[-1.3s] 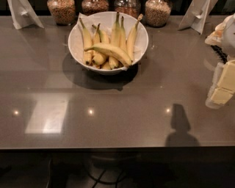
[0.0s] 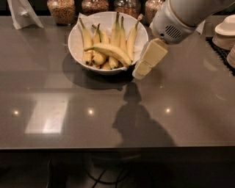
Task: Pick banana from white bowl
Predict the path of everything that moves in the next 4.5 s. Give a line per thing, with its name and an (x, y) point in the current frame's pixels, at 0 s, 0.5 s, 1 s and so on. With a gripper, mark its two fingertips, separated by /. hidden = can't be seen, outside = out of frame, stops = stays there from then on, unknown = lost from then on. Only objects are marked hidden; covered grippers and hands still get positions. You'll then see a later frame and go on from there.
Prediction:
curved yellow banana: (111, 52) (111, 52) (111, 52) (111, 52) (111, 52) (111, 52) (111, 52) (112, 51) (112, 48) (112, 46)
robot gripper: (138, 78)/(134, 75) (130, 75)/(127, 72) (122, 72)/(119, 69) (110, 67)/(112, 61) (103, 64)/(109, 55) (103, 63)/(111, 51) (106, 59)/(111, 49) (108, 57)/(112, 48) (108, 54)/(113, 45) (108, 51)/(113, 42)

